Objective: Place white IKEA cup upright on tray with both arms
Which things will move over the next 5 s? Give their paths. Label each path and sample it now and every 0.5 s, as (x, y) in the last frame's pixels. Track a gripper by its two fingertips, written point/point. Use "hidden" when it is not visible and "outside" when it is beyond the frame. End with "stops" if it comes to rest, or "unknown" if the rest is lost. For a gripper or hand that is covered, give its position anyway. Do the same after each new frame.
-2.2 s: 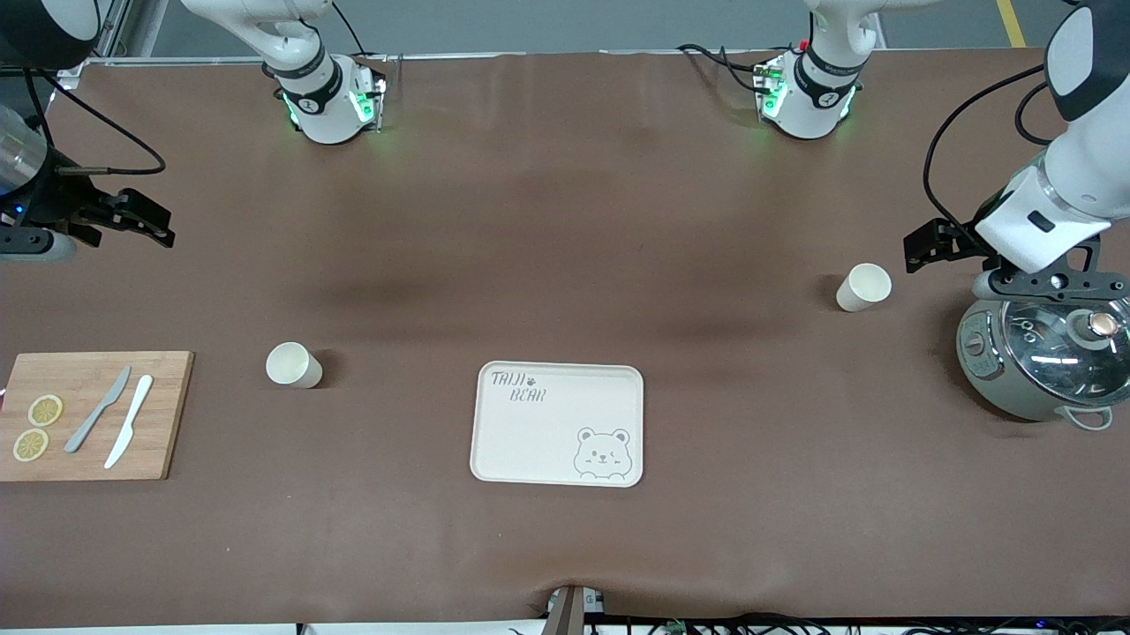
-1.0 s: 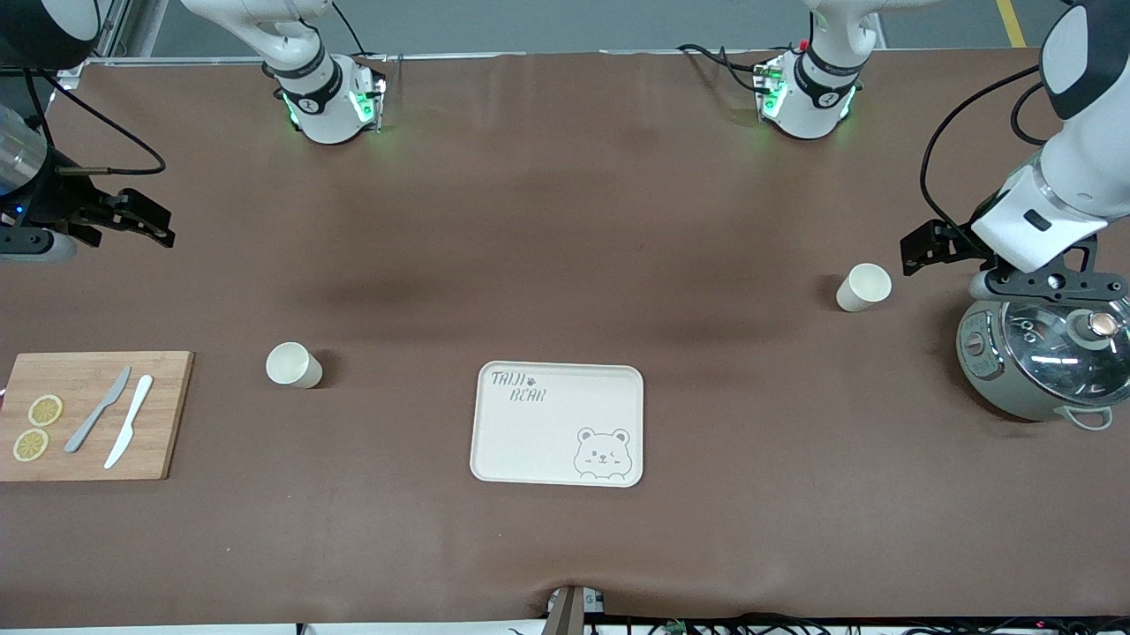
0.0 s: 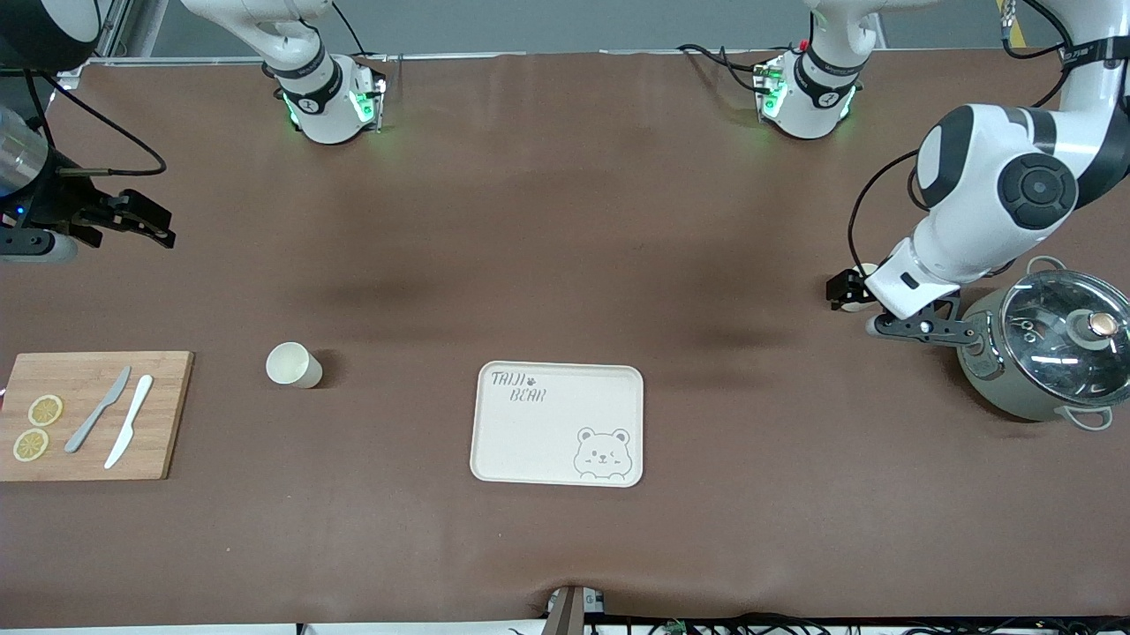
white cup: (863, 286) (863, 286) (863, 286) (863, 286) (863, 286) (863, 286) (863, 286) (863, 286) (865, 292) (867, 312) (820, 330)
robot's left gripper: (835, 305)/(893, 311) (862, 301)/(914, 310) (873, 288)/(923, 298) (879, 280)/(929, 289) (881, 283)/(929, 292) (873, 290)/(921, 298) (870, 290)/(917, 299) (866, 291)/(911, 299) (876, 298)/(886, 300) (885, 319)/(887, 319) (847, 340)/(849, 340)
robot's right gripper: (104, 242)/(171, 242) (104, 242)/(171, 242) (104, 243)/(171, 243) (104, 243)/(171, 243) (105, 243)/(172, 243) (105, 243)/(172, 243) (113, 250)/(179, 250) (132, 292)/(195, 292) (164, 323)/(220, 325) (194, 347)/(246, 348) (205, 360)/(255, 362)

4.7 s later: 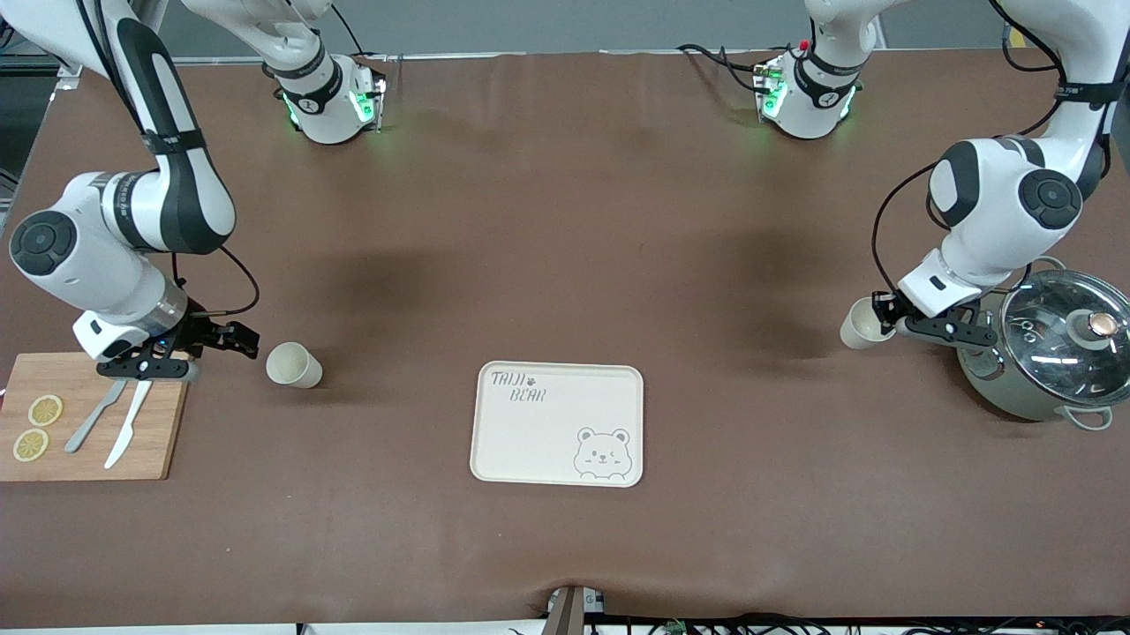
white cup: (867, 323) (783, 336) (713, 355) (675, 372) (644, 378) (628, 376) (609, 387) (599, 395) stops
robot's left gripper: (884, 331)/(886, 331) (804, 343)/(806, 343) (728, 361)/(731, 361) (678, 380)/(680, 380) (658, 382)/(660, 382) (643, 378)/(645, 378) (618, 391)/(620, 391) (613, 400)/(615, 400) (616, 403)/(618, 403) (614, 403)/(617, 403) (604, 403)/(632, 403)
robot's right gripper: (201, 353)/(252, 354) (211, 366)/(260, 367) (220, 369)/(268, 370) (227, 369)/(274, 370) (235, 363)/(282, 364) (240, 364)/(285, 365) (244, 365)/(290, 366) (246, 365)/(292, 366) (264, 367)/(287, 367) (275, 369)/(278, 369) (275, 369)/(278, 369)

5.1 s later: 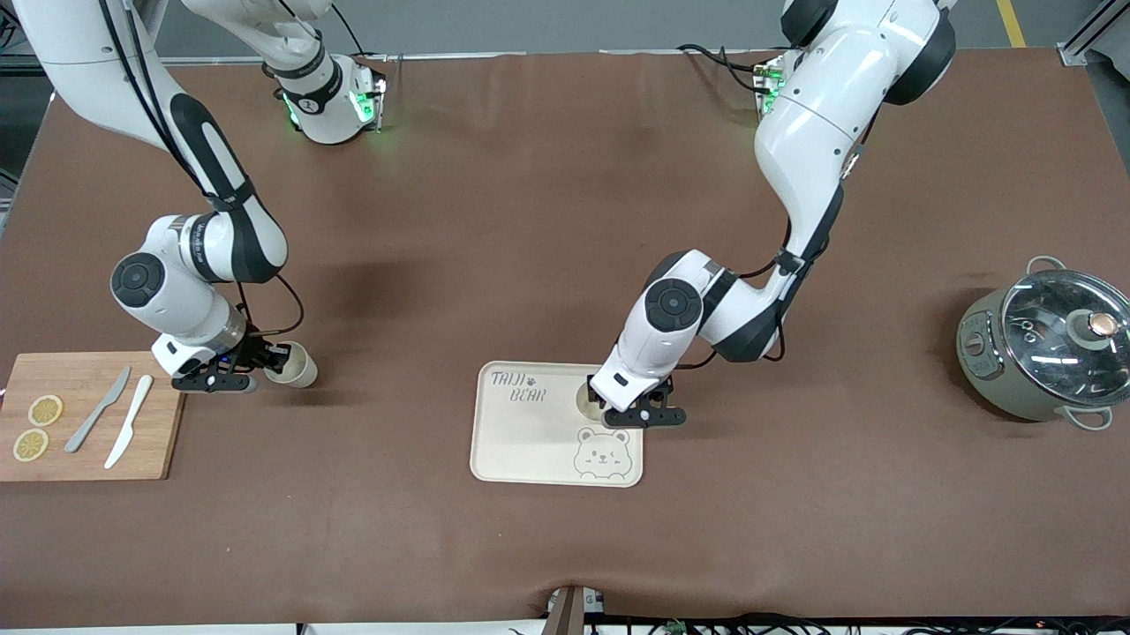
white cup: (290, 365) (279, 354) (275, 343) (309, 339) (368, 342) (462, 349) (497, 375) (494, 392) (494, 402) (496, 410) (498, 413)
robot's left gripper: (601, 403)/(635, 402) (594, 403)/(642, 402) (594, 407)/(643, 406) (614, 398)/(665, 396) (694, 386)/(751, 387) (813, 357)/(878, 363) (864, 324)/(932, 328) (879, 281)/(949, 284) (900, 261)/(969, 263) (920, 251)/(988, 255) (933, 258)/(1003, 263)
robot's right gripper: (275, 369)/(278, 369) (271, 360)/(273, 360) (257, 345)/(260, 345) (294, 341)/(296, 341) (354, 336)/(356, 337) (456, 340)/(458, 342) (490, 372)/(492, 373) (484, 385)/(486, 386) (484, 397)/(486, 399) (487, 404)/(489, 405) (488, 404)/(491, 407)

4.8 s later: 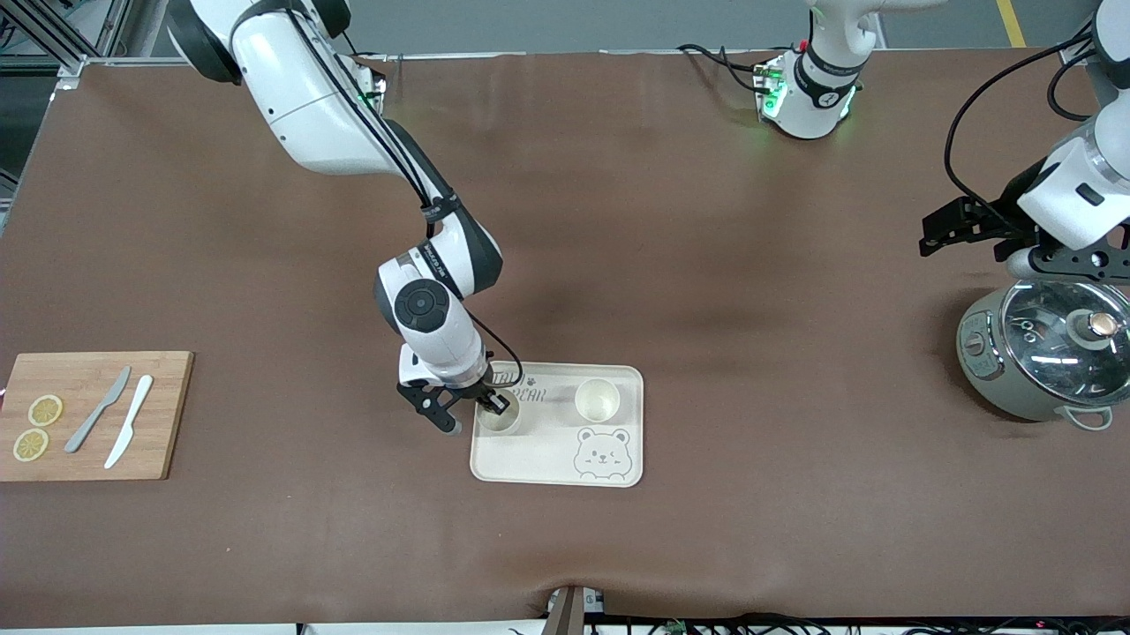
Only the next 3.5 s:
robot's left gripper: (924, 251)/(993, 256) (939, 266)/(1009, 271) (961, 271)/(1031, 277) stops
robot's right gripper: (488, 404)/(490, 406) (481, 398)/(498, 412) (469, 390)/(504, 419) (437, 346)/(478, 377) (300, 271)/(356, 297) (173, 253)/(237, 264) (146, 260)/(208, 265) (155, 261)/(216, 265)

